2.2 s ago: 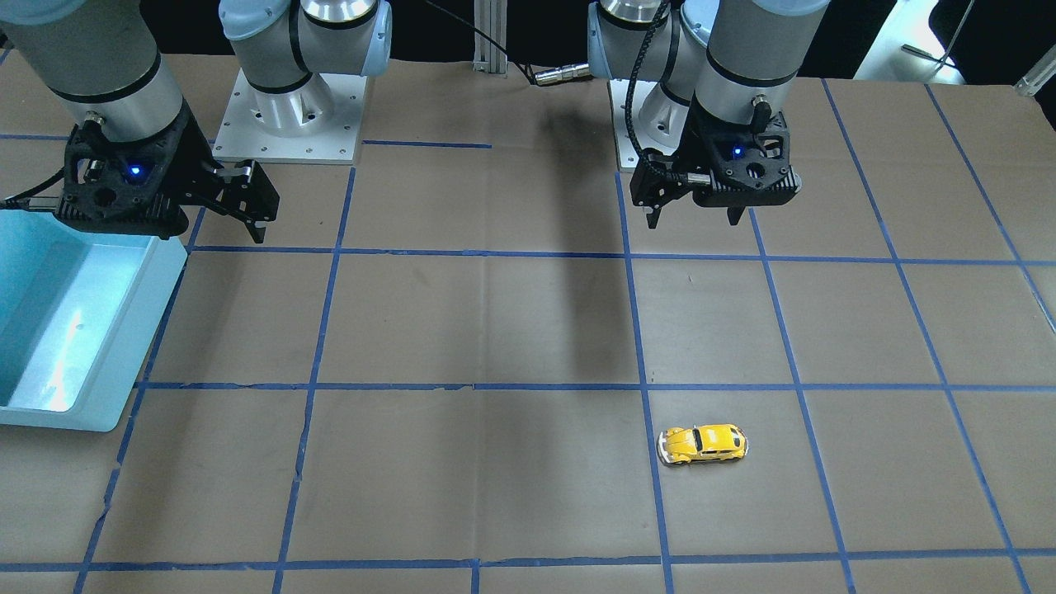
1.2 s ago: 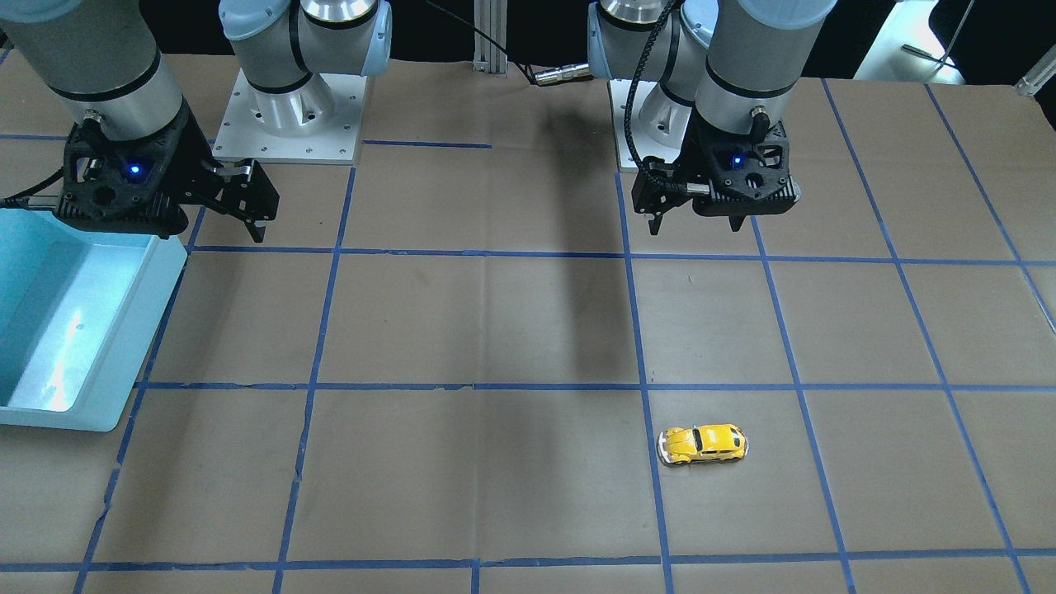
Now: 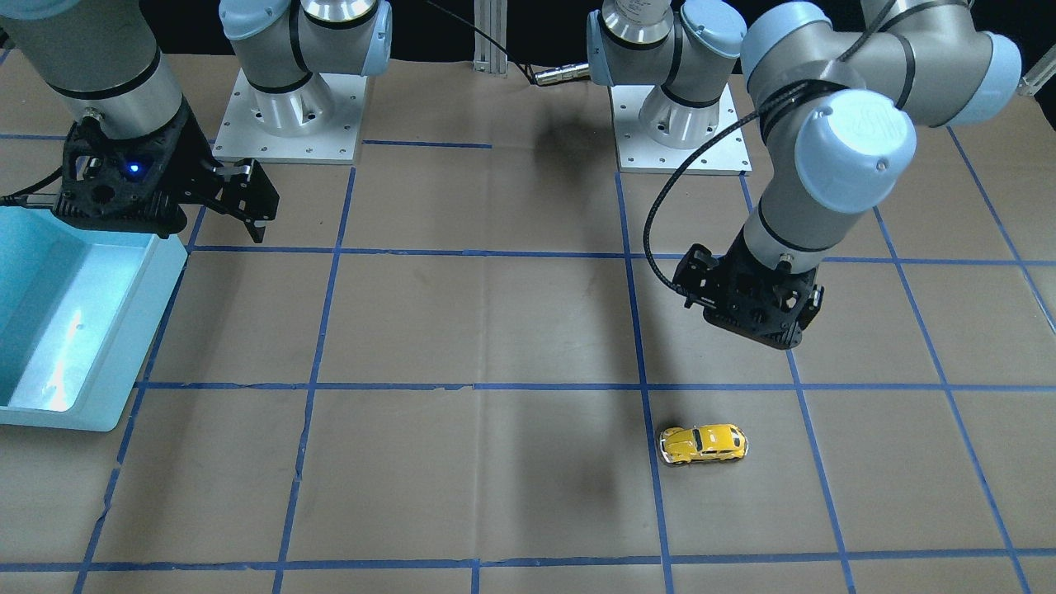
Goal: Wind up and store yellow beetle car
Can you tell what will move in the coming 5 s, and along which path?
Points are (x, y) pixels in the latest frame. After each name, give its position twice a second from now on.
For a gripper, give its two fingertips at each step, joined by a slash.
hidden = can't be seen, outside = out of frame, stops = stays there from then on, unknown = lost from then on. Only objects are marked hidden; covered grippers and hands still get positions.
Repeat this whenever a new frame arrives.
robot's left gripper: (758, 345)/(693, 313) (738, 396)/(703, 336) (727, 418)/(712, 356) (731, 446)/(715, 385) (725, 459)/(711, 399) (717, 456)/(704, 396) (717, 461)/(704, 401) (713, 458)/(700, 399) (711, 464)/(698, 405) (709, 458)/(699, 410) (705, 443)/(699, 412)

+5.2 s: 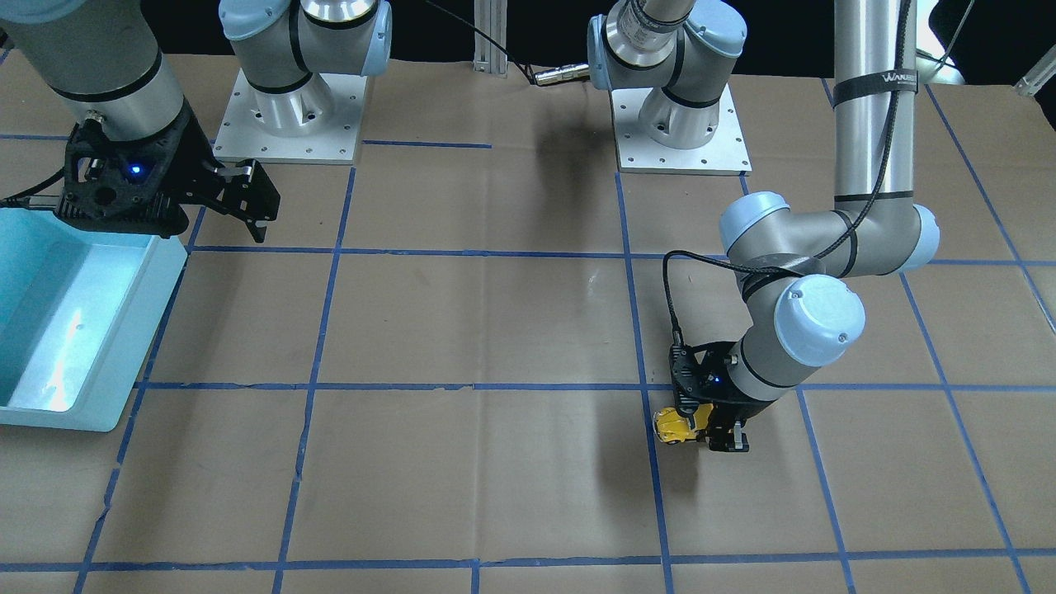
yellow beetle toy car: (698, 426) (690, 423) (681, 420) (682, 423) (685, 424) (696, 424) (706, 425) (712, 426) (718, 426) (728, 426) (734, 426)
robot's left gripper: (701, 436)/(696, 406) (692, 430)/(688, 400) (684, 432)/(681, 402) (686, 436)/(682, 406) (690, 437)/(686, 407) (700, 437)/(696, 407) (712, 438)/(707, 408) (716, 440)/(711, 410) (724, 439)/(719, 409) (732, 439)/(726, 410) (739, 438)/(733, 409)

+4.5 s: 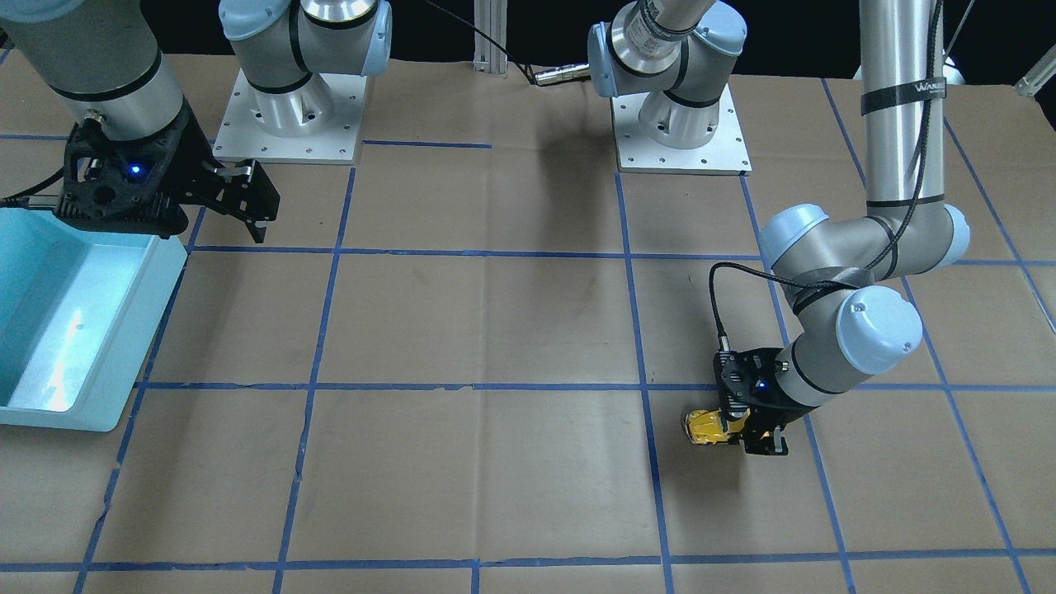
yellow beetle toy car: (728, 426) (734, 426) (741, 424) (749, 421) (755, 419) (761, 417) (765, 416) (769, 415) (748, 414) (713, 414) (677, 414)
robot's left gripper: (732, 439)/(726, 410) (739, 438)/(733, 409) (746, 436)/(739, 407) (753, 433)/(747, 404) (758, 432)/(752, 403) (764, 430)/(758, 401) (771, 428)/(764, 399) (774, 428)/(766, 398) (773, 429)/(761, 381) (780, 433)/(766, 376) (782, 432)/(767, 376)

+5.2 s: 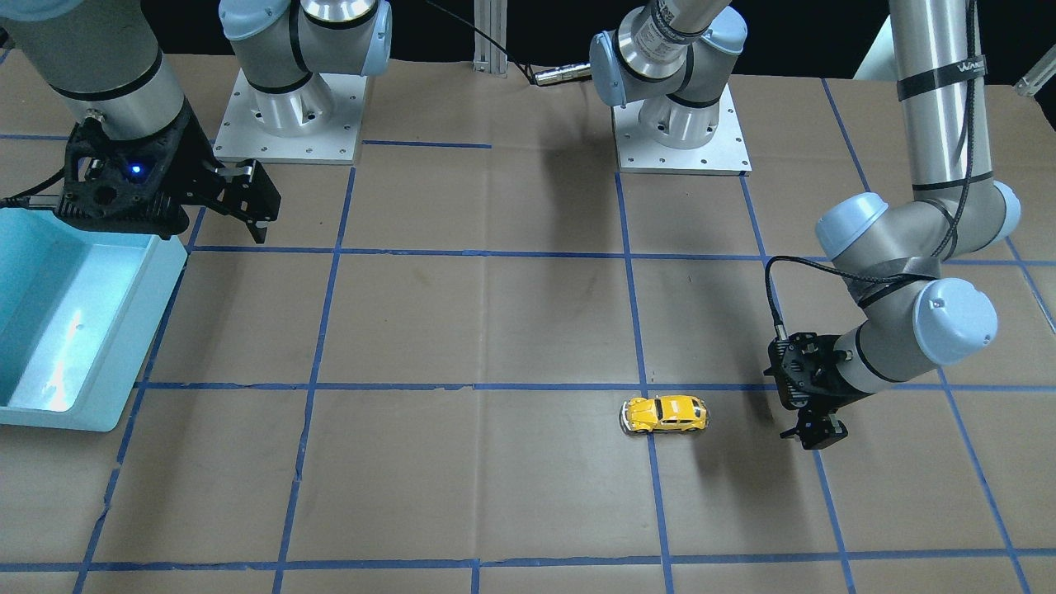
yellow beetle toy car: (663, 414) (618, 416) (573, 418) (524, 420) (464, 422) (408, 425) (359, 427) (349, 428) (340, 429) stops
robot's left gripper: (783, 432)/(767, 375) (785, 432)/(769, 374) (787, 432)/(771, 375) (789, 432)/(772, 374) (793, 431)/(776, 373) (796, 428)/(775, 370) (801, 407)/(758, 354) (786, 359)/(719, 334) (793, 292)/(722, 290) (791, 261)/(715, 265) (768, 258)/(689, 252)
robot's right gripper: (259, 236)/(174, 232) (260, 236)/(174, 232) (260, 236)/(174, 232) (259, 236)/(174, 232) (259, 236)/(174, 232) (259, 236)/(174, 232) (259, 236)/(173, 232) (260, 236)/(174, 232) (260, 235)/(175, 232) (259, 238)/(172, 235) (250, 252)/(160, 249)

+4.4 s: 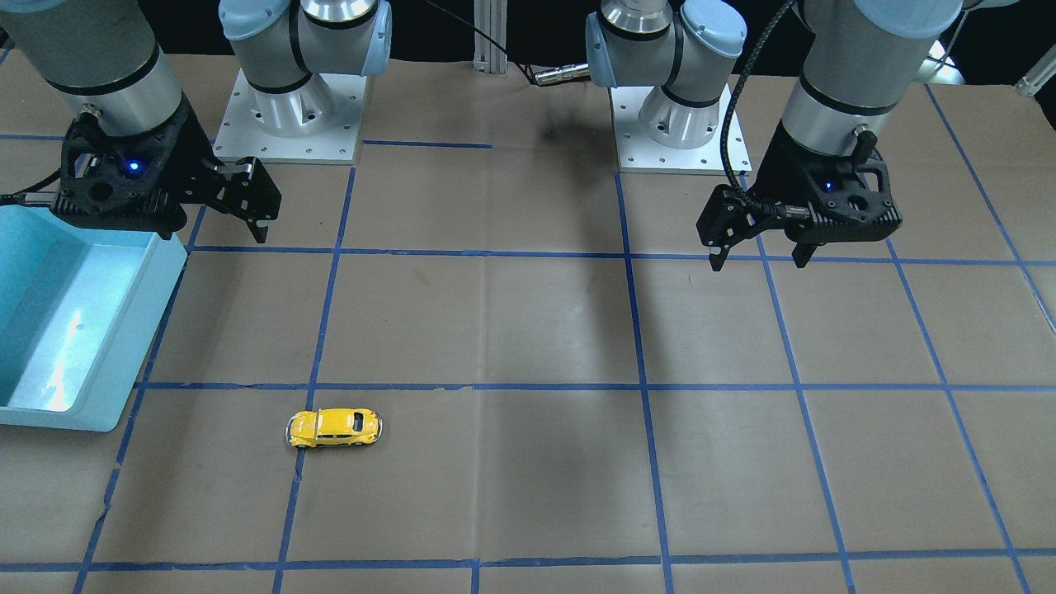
robot's left gripper: (791, 265)/(716, 267) (781, 262)/(703, 260) (723, 232)/(647, 216) (743, 208)/(666, 197) (744, 208)/(667, 196) (743, 208)/(667, 197) (725, 209)/(650, 197) (724, 212)/(649, 200) (724, 213)/(649, 200) (717, 214)/(643, 201) (717, 220)/(643, 207)
robot's right gripper: (260, 236)/(174, 232) (251, 251)/(161, 248) (251, 251)/(160, 248) (249, 251)/(155, 257) (247, 255)/(153, 289) (246, 270)/(178, 334) (244, 280)/(203, 353) (251, 294)/(220, 369) (271, 331)/(247, 406) (289, 362)/(267, 435) (302, 389)/(284, 459)

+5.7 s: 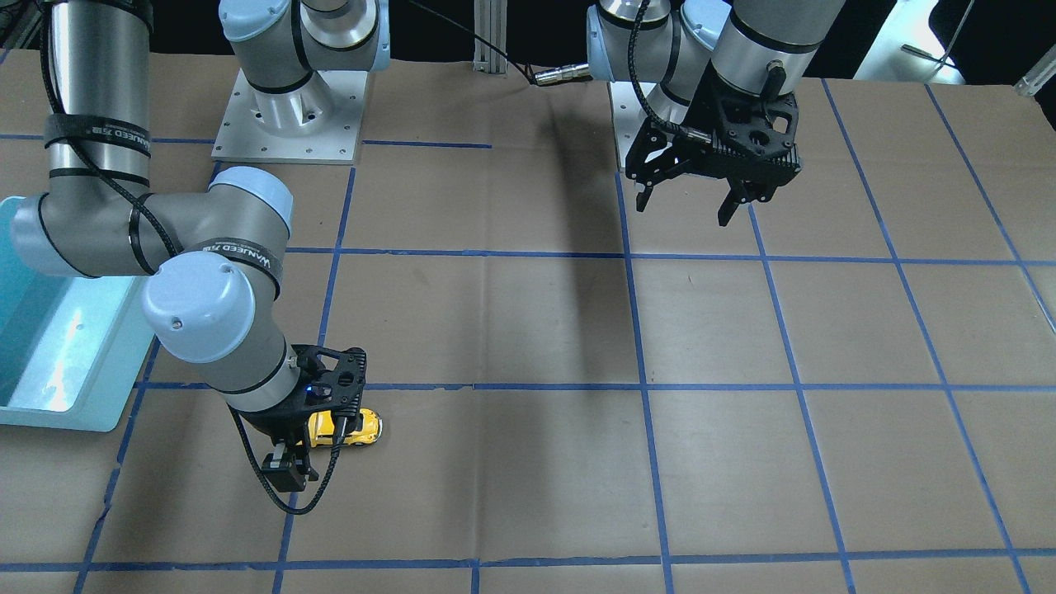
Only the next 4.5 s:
yellow beetle toy car: (333, 429) (333, 429) (333, 429) (333, 429) (333, 429) (333, 429) (332, 432) (287, 403) (242, 372) (197, 342)
robot's right gripper: (324, 407)/(311, 473) (332, 399)/(323, 463) (334, 397)/(327, 459) (337, 395)/(330, 456) (340, 395)/(334, 454) (341, 404)/(336, 451) (338, 414)/(336, 445) (319, 406)/(316, 438) (275, 363)/(268, 395) (201, 326)/(190, 359)

